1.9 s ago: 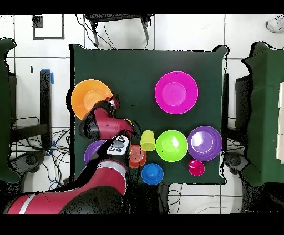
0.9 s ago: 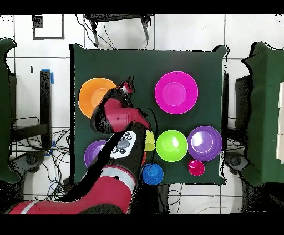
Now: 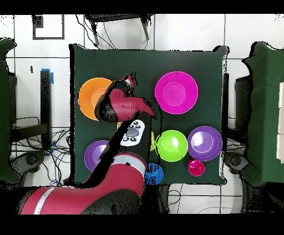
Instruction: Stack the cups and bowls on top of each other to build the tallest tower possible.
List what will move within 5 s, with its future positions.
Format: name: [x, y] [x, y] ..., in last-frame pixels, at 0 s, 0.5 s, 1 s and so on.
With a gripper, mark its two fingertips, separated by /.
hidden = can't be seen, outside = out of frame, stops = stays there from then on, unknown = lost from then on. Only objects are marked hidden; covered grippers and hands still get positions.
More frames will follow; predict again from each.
gripper: [125, 76]/[132, 72] [118, 90]/[125, 86] [107, 96]/[115, 93] [104, 100]/[112, 100] [104, 107]/[111, 106] [111, 101]/[118, 100] [116, 83]/[123, 82] [123, 78]/[129, 78] [125, 81]/[131, 80] [111, 80]/[117, 79] [110, 75]/[116, 73]

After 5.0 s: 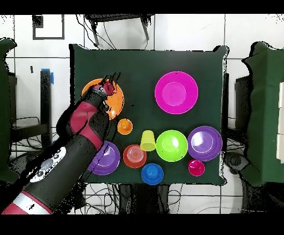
large orange bowl: [102, 100] [102, 100] [99, 99] [93, 100] stops
gripper: [110, 75]/[116, 73] [122, 83]/[130, 84] [113, 99]/[120, 101] [98, 108]/[106, 111] [84, 108]/[93, 110] [79, 101]/[88, 103] [78, 100]/[86, 102] [74, 101]/[82, 104] [67, 100]/[76, 102] [63, 98]/[71, 101] [70, 96]/[71, 97]

